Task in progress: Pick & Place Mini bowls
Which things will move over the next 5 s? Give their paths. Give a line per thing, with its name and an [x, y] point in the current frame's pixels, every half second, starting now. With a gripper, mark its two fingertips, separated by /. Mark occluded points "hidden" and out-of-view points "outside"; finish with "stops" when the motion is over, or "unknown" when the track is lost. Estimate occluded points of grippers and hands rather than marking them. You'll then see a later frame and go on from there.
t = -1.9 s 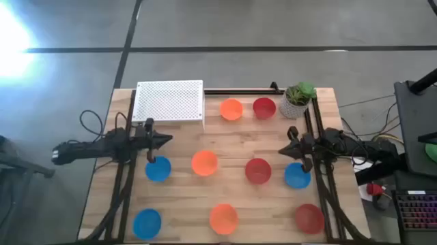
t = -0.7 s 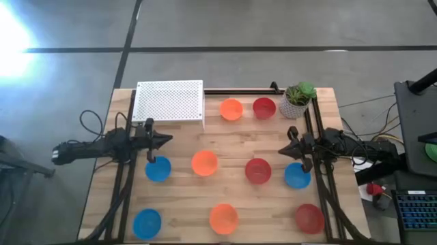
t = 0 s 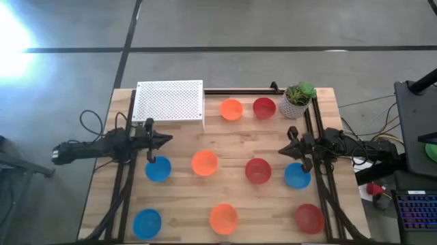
robot's left gripper: [174, 139]/[174, 139] [174, 139]/[174, 139] [174, 139]/[174, 139] [174, 139]/[174, 139] [174, 139]/[174, 139] [171, 135]/[171, 135] [162, 135]/[162, 135] [157, 145]/[157, 145] [160, 149]/[160, 149] [161, 150]/[162, 151] [162, 152]/[162, 156]
robot's right gripper: [279, 152]/[278, 152] [280, 151]/[280, 151] [290, 132]/[290, 132] [291, 120]/[291, 120] [282, 113]/[282, 113] [277, 111]/[277, 111] [277, 111]/[277, 111] [277, 112]/[277, 112] [276, 116]/[276, 116] stops

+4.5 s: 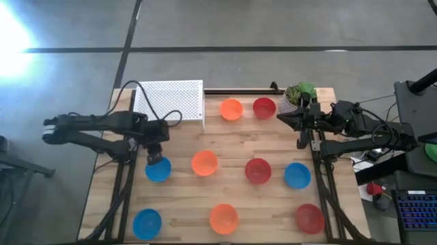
blue mini bowl: [158, 169] [158, 169] [158, 169] [158, 171] [162, 170] [169, 153] [173, 128] [166, 118] [159, 107] [153, 106] [147, 102]
robot's left gripper: [161, 150]/[162, 151] [162, 152]/[162, 156] [164, 155]/[164, 159] [163, 157]/[163, 161] [163, 161]/[163, 161] [170, 148]/[170, 148] [164, 119]/[164, 119] [147, 104]/[147, 104] [149, 106]/[149, 106] [139, 106]/[139, 106] [135, 102]/[135, 102]

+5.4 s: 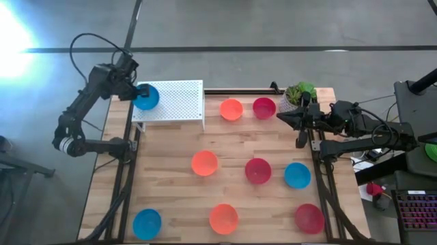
robot's left gripper: [134, 98]/[134, 98] [133, 98]/[134, 98] [130, 96]/[133, 96] [135, 102]/[136, 102] [147, 115]/[147, 115] [147, 111]/[147, 111] [146, 108]/[146, 108] [148, 112]/[148, 112] [147, 109]/[147, 109] [144, 102]/[144, 102] [154, 109]/[154, 109]

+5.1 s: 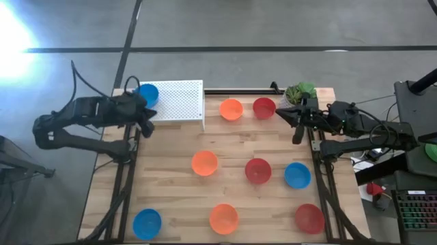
orange mini bowl: [231, 110] [231, 110] [231, 110] [231, 110] [231, 110] [231, 110] [231, 110] [231, 113] [230, 109] [228, 98] [226, 88]
robot's left gripper: [157, 113]/[157, 113] [163, 118]/[163, 118] [163, 118]/[163, 118] [163, 117]/[163, 117] [164, 117]/[164, 117] [164, 117]/[164, 117] [164, 117]/[164, 117] [164, 117]/[164, 117] [164, 117]/[164, 117] [167, 118]/[168, 119] [179, 100]/[182, 105]
robot's right gripper: [275, 111]/[275, 111] [264, 111]/[264, 111] [252, 106]/[252, 106] [243, 105]/[243, 105] [239, 109]/[243, 107] [239, 113]/[244, 111] [237, 114]/[242, 113] [240, 112]/[240, 112] [242, 100]/[242, 100] [246, 88]/[246, 88] [239, 81]/[239, 81]

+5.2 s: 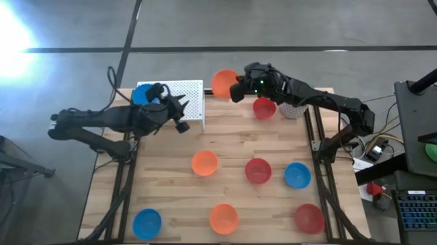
orange mini bowl: [225, 84] [224, 83] [222, 82] [220, 82] [219, 83] [218, 85] [203, 86] [181, 87] [174, 88] stops
robot's left gripper: [185, 95]/[189, 99] [197, 84]/[202, 87] [205, 81]/[209, 84] [204, 76]/[209, 79] [205, 76]/[205, 76] [205, 77]/[205, 77] [192, 74]/[192, 74] [168, 76]/[168, 76] [165, 78]/[165, 78] stops
robot's right gripper: [237, 77]/[237, 77] [232, 74]/[232, 74] [231, 74]/[231, 74] [231, 75]/[231, 75] [231, 75]/[231, 75] [229, 76]/[231, 74] [229, 80]/[235, 74] [238, 82]/[243, 75] [240, 69]/[246, 62] stops

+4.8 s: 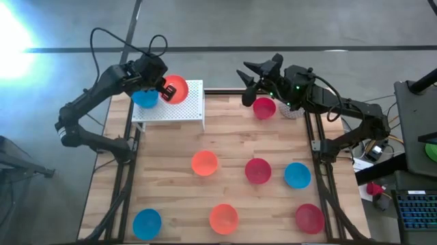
robot's left gripper: [164, 80]/[164, 80] [163, 80]/[163, 80] [158, 82]/[158, 82] [161, 82]/[161, 82] [164, 85]/[164, 85] [164, 85]/[164, 85] [159, 82]/[162, 84] [172, 88]/[174, 90] [164, 92]/[164, 92] [159, 91]/[159, 91] [162, 89]/[162, 89]

